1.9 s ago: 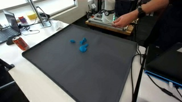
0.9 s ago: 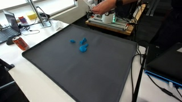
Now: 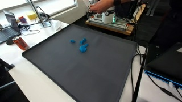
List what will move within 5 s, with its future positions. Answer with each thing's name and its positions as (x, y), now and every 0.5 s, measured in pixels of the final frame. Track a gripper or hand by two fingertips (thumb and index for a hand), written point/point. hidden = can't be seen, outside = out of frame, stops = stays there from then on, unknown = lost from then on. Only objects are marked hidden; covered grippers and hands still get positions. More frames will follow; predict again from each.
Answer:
white plastic scraper: (87, 3) (86, 4) (86, 4) (85, 16) (85, 22) (85, 26) (83, 31) (82, 36) (80, 42) (83, 42) (80, 41)
human hand on the left: (91, 6)/(90, 9) (115, 17)/(114, 19) outside outside outside outside outside outside outside outside outside
gripper: outside outside (86, 0)/outside (88, 14)/(88, 13) (86, 20)/(86, 20) (87, 22)/(87, 22) (85, 32)/(86, 32) (80, 38)/(81, 39) (80, 39)/(81, 39) (89, 37)/(89, 38) (83, 37)/(83, 38)

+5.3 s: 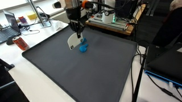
white plastic scraper: (75, 41) (74, 42) (72, 44) (69, 42) (67, 40) (68, 37) (69, 34) (71, 32) (73, 33) (75, 33) (76, 32)
gripper: (78, 37)/(79, 38) (74, 39)/(75, 40) (76, 41)/(76, 42) (75, 42)/(75, 42) (70, 38)/(71, 38) (72, 33)/(72, 33) (73, 31)/(73, 31) (73, 29)/(73, 30) (76, 31)/(77, 32) (77, 30)/(78, 30) (79, 29)/(79, 29)

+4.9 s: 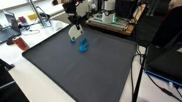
white plastic scraper: (76, 32) (79, 32) (82, 35) (82, 36) (78, 34) (78, 32) (80, 34) (82, 38) (83, 41) (83, 42) (83, 44)
gripper: (78, 29)/(78, 29) (81, 29)/(81, 28) (84, 32)/(84, 32) (85, 34)/(85, 34) (80, 31)/(81, 31) (80, 28)/(80, 28) (81, 29)/(81, 29) (83, 33)/(83, 33) (85, 38)/(85, 38) (84, 41)/(85, 41) (84, 41)/(84, 41)

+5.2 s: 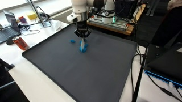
white plastic scraper: (83, 45) (83, 45) (83, 46) (83, 47) (83, 47) (83, 49) (84, 52) (82, 53) (80, 47) (80, 41) (81, 37)
blue dough piece: (84, 50) (84, 50) (84, 50) (85, 50) (85, 50) (85, 52) (86, 56) (86, 58) stops
gripper: (84, 41)/(84, 41) (83, 41)/(84, 41) (84, 42)/(84, 42) (84, 43)/(84, 43) (84, 43)/(84, 43) (84, 44)/(84, 44) (85, 49)/(85, 49) (84, 50)/(84, 50) (81, 44)/(81, 44) (81, 37)/(82, 37) (83, 33)/(83, 33)

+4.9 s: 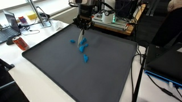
white plastic scraper: (81, 38) (83, 36) (84, 36) (83, 36) (82, 35) (81, 37) (79, 40) (78, 43) (77, 47) (72, 49) (68, 50)
gripper: (82, 34)/(83, 34) (86, 32)/(86, 32) (86, 32)/(87, 32) (86, 32)/(86, 32) (86, 32)/(87, 32) (86, 35)/(86, 35) (85, 38)/(85, 38) (86, 44)/(86, 44) (82, 45)/(82, 46) (76, 46)/(76, 47) (71, 46)/(72, 47)

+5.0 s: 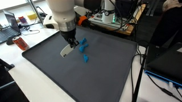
white plastic scraper: (68, 50) (71, 45) (75, 40) (77, 39) (78, 39) (79, 40) (82, 38) (82, 35) (81, 34) (81, 36) (80, 40)
gripper: (71, 46)/(72, 47) (73, 39)/(73, 39) (79, 35)/(80, 35) (79, 36)/(80, 36) (80, 36)/(80, 36) (82, 37)/(83, 37) (84, 35)/(84, 35) (85, 32)/(85, 32) (83, 31)/(83, 31) (83, 32)/(83, 32) (81, 38)/(82, 38)

